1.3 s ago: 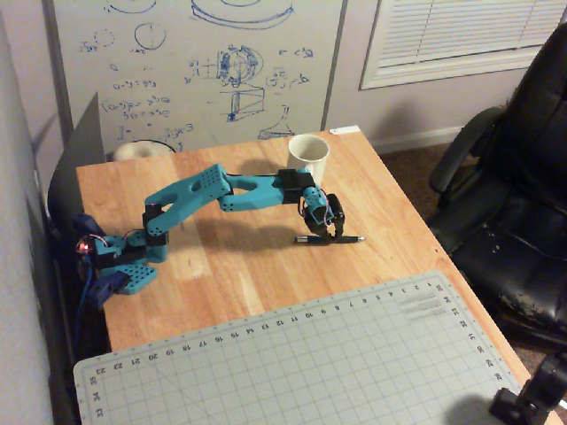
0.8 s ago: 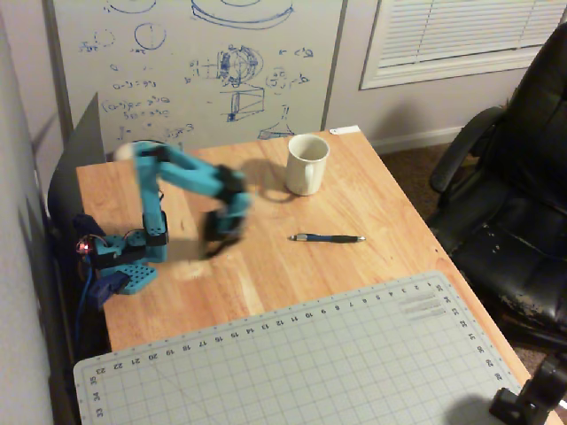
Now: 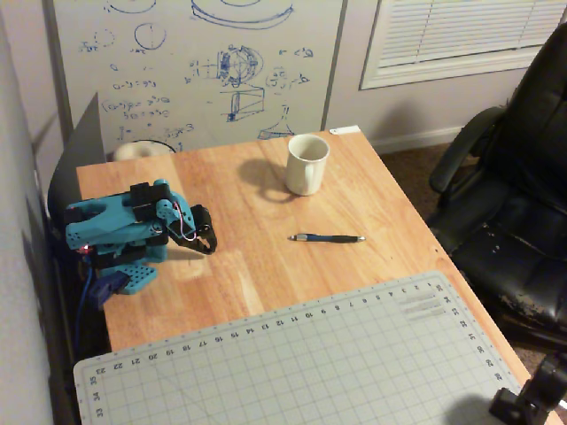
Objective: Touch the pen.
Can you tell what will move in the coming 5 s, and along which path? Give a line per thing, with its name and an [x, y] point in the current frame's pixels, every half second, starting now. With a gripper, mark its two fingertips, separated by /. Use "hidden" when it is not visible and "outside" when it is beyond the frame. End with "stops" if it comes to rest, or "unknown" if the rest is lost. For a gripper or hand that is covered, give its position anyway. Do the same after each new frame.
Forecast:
robot gripper: [210, 254]/[214, 251] [210, 254]/[214, 251] [210, 254]/[214, 251] [210, 254]/[214, 251] [213, 251]/[217, 248] [221, 239]/[225, 235] [237, 217]/[240, 213] [276, 201]/[280, 197] [317, 206]/[322, 202] [338, 223]/[344, 220] [341, 237]/[346, 233]

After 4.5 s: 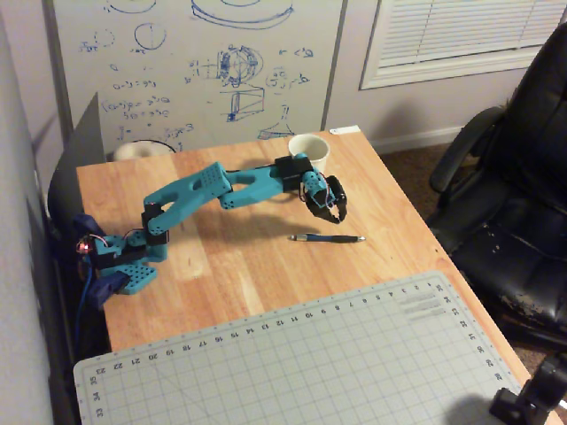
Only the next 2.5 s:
robot gripper: [338, 223]/[344, 220] [341, 237]/[346, 233] [341, 237]/[346, 233] [339, 240]/[345, 237] stops

